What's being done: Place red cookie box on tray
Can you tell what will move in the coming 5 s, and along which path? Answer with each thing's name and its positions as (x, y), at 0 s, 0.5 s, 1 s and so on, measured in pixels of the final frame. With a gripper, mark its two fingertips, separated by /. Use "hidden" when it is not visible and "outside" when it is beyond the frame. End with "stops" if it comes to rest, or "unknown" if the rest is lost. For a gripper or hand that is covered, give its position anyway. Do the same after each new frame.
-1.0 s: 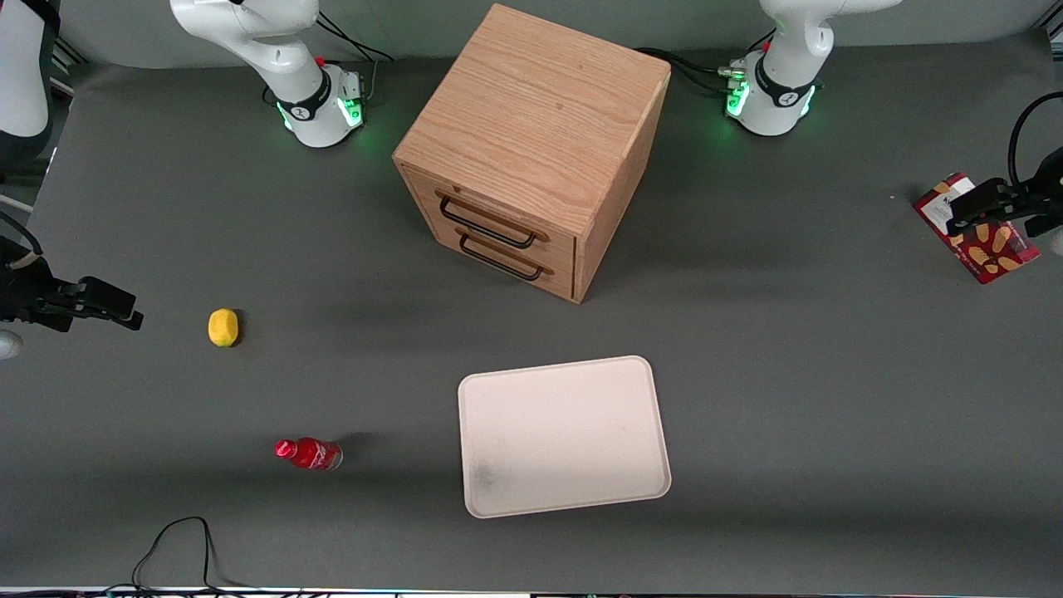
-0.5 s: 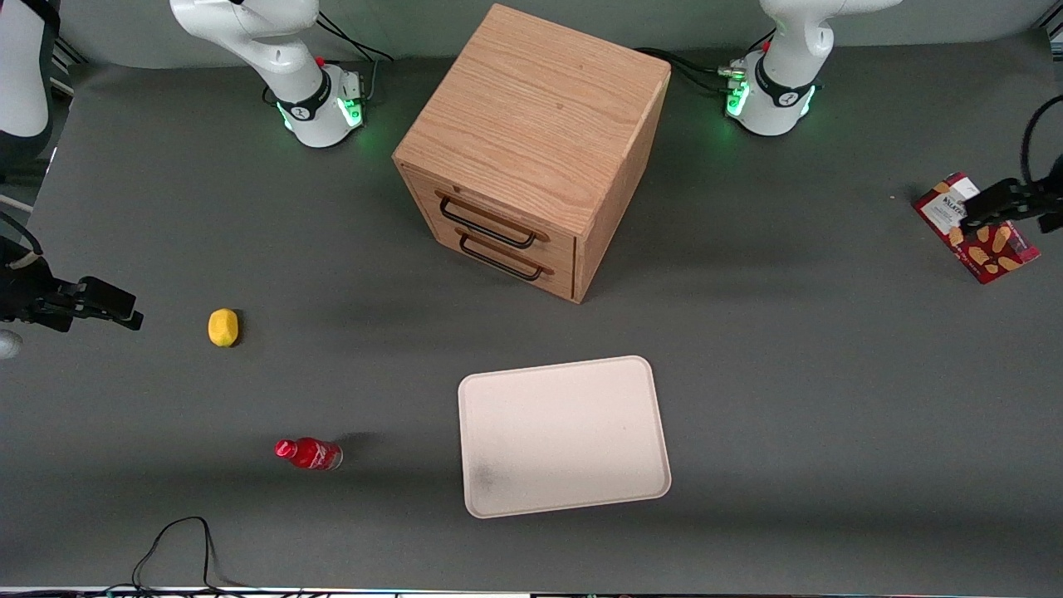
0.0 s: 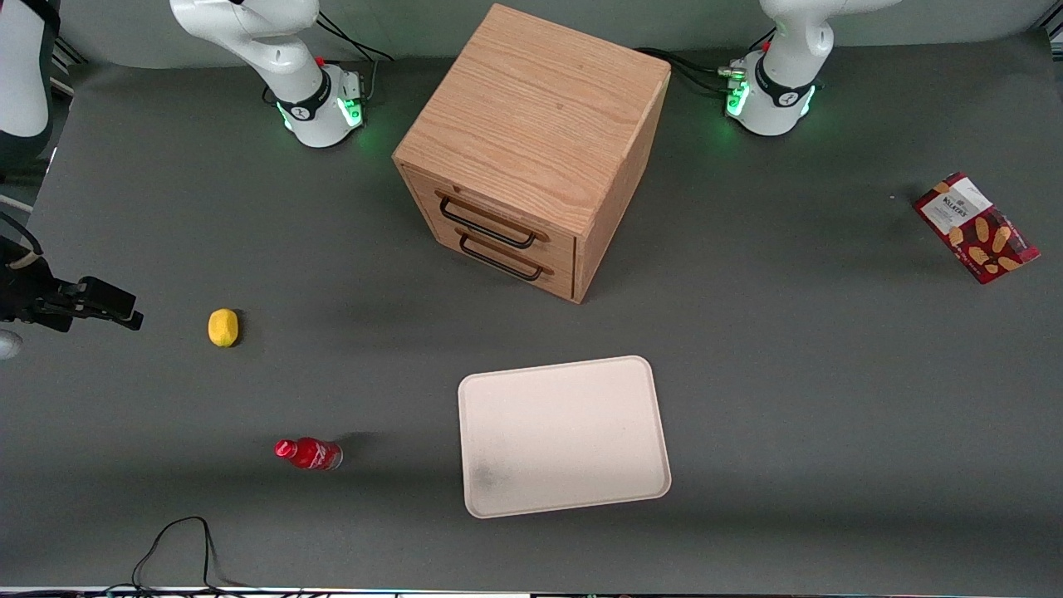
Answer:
red cookie box: (977, 228) (977, 228) (977, 228) (974, 228) (984, 253) (985, 289) (854, 341) (722, 394) (657, 418) stops
gripper: outside (1015, 227)/(1055, 200) (973, 237)/(1007, 210) (956, 232)/(975, 216) (955, 234)/(958, 232) (984, 282)/(988, 281) (902, 319)/(907, 319) (708, 384)/(712, 384) (648, 408)/(652, 407) (644, 414)/(658, 413) (631, 426)/(681, 424)

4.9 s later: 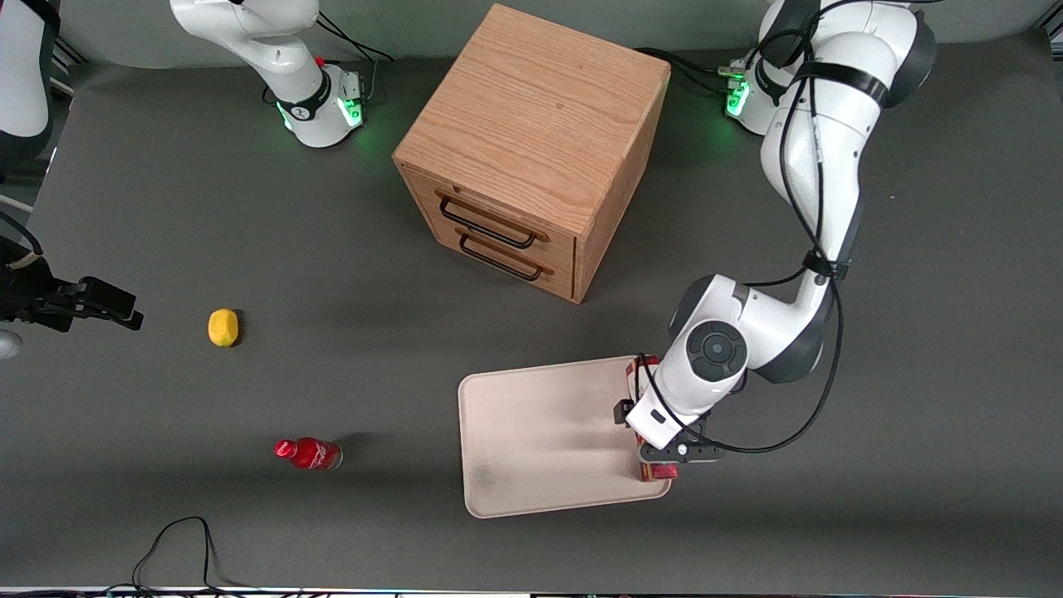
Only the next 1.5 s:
gripper: (628, 422)/(673, 421) (714, 412)/(770, 405) (862, 308)/(931, 303) unknown

